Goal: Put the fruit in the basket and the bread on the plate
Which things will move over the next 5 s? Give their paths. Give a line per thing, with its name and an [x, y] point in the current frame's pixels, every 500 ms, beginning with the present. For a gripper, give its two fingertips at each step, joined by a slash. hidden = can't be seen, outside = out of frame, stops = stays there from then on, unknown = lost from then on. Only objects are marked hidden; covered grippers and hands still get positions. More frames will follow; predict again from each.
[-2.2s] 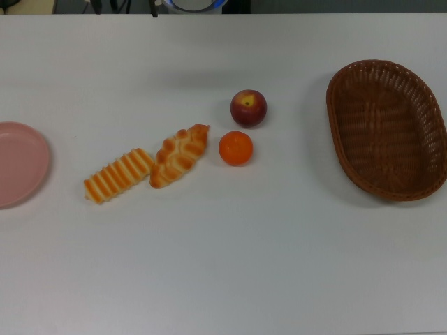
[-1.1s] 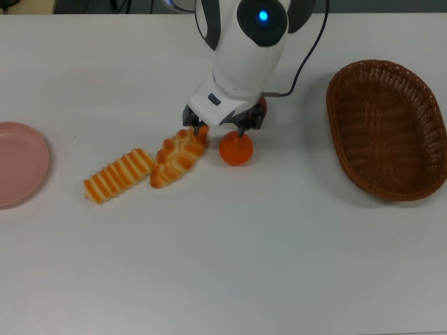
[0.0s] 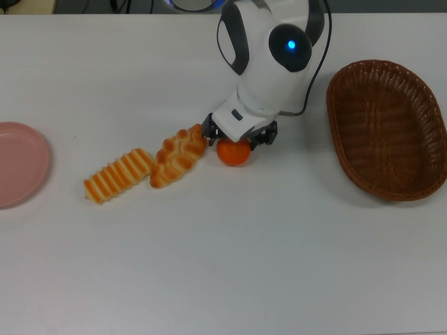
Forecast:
orange: [234, 149] [233, 149] [273, 140] [333, 112] [385, 95] [393, 116] [392, 131] stops
braided bread: [179, 156] [179, 156] [179, 156] [179, 156] [179, 156] [179, 156] [179, 156] [179, 156] [177, 157] [169, 160] [110, 152]
ridged rectangular bread: [119, 176] [119, 176] [119, 176] [119, 176] [119, 176] [119, 176] [119, 176] [119, 176] [117, 176] [108, 180] [103, 183]
gripper: [213, 144]/[251, 148] [216, 150]/[247, 154] [249, 147]/[282, 150] [312, 115]/[344, 115] [362, 80]/[396, 79] [326, 100]/[364, 106] [192, 133]/[228, 157] [175, 134]/[201, 164] [174, 145]/[199, 172] [161, 156]/[173, 170] [133, 152]/[139, 160]

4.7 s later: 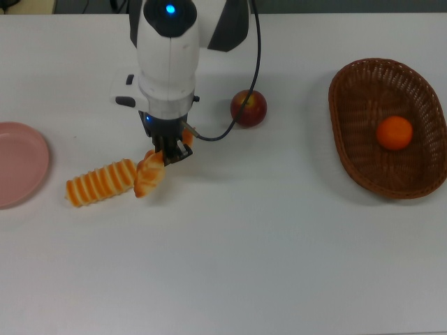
braided bread: [163, 161] [69, 146] [2, 120] [1, 131] [5, 146] stops
gripper: [161, 156]/[168, 165] [68, 141]/[73, 150] outside outside outside [34, 125]/[59, 153] [125, 119]/[163, 137] [173, 103]/[214, 111] [207, 99]/[247, 102] [230, 97]/[269, 97] [234, 101]/[272, 101]

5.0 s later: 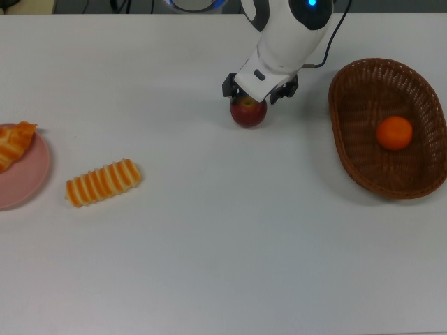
red apple: [249, 108] [247, 108] [255, 110] [325, 83] [352, 89] [359, 118] [362, 121] stops
gripper: [234, 101]/[272, 101] [230, 109]/[265, 109] [237, 110]/[273, 111] [308, 80]/[345, 78] [341, 72]/[378, 69] [350, 76]/[388, 76] [226, 116]/[267, 135] [116, 119]/[149, 147] [70, 144]/[96, 174] [75, 158]/[101, 186] [77, 162]/[104, 189]

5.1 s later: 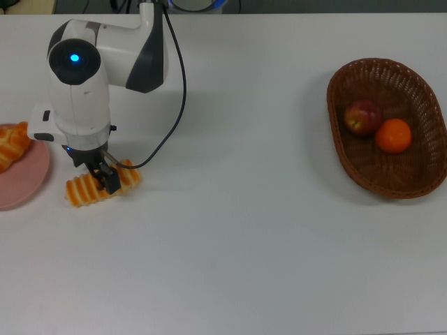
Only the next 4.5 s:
ridged rectangular bread: [103, 183] [101, 180] [68, 181] [2, 154] [5, 162] [13, 180] stops
gripper: [79, 167]/[103, 190] [91, 179]/[101, 189] [71, 192]/[71, 192] outside outside outside [51, 109]/[86, 136] [118, 44]/[168, 54] [134, 27]/[186, 30] unknown

